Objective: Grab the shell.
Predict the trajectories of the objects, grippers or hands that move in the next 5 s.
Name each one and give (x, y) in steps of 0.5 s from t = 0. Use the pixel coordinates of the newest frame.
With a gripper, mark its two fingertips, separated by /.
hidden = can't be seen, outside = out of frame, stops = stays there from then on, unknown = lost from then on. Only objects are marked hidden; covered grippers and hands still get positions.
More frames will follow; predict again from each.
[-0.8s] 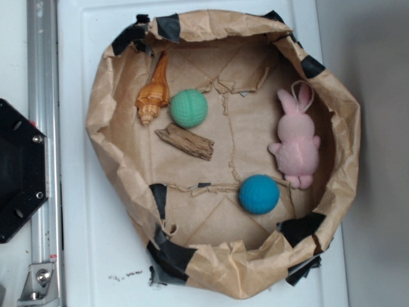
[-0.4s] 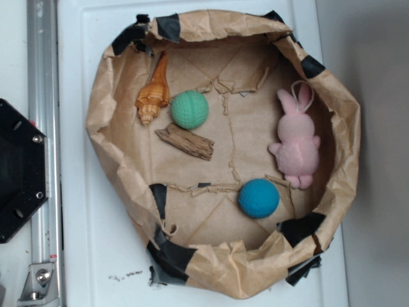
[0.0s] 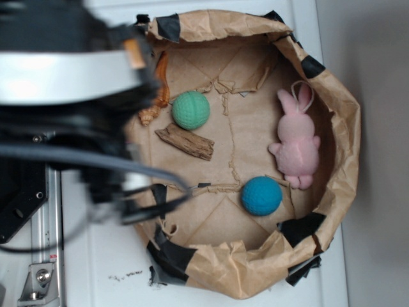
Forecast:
orange spiral shell: (153, 93) (153, 93) (153, 93) (153, 93) hidden hidden hidden (150, 93) (150, 87) (177, 92) (204, 101)
green ball: (190, 110) hidden (190, 110) (190, 110) (194, 111) (199, 111) (203, 112) (208, 113) (209, 114) hidden hidden
brown piece of wood: (187, 142) hidden hidden (187, 142) (189, 143) (193, 145) (196, 147) stops
black robot gripper: (105, 67)/(99, 163) (160, 83)/(156, 163) (166, 86)/(160, 159) (144, 74)/(141, 144) (144, 69)/(138, 135) (152, 68)/(142, 128) (156, 70)/(145, 121) (154, 79)/(147, 112) (154, 75)/(148, 104) (181, 78)/(175, 109) (207, 84)/(202, 118)

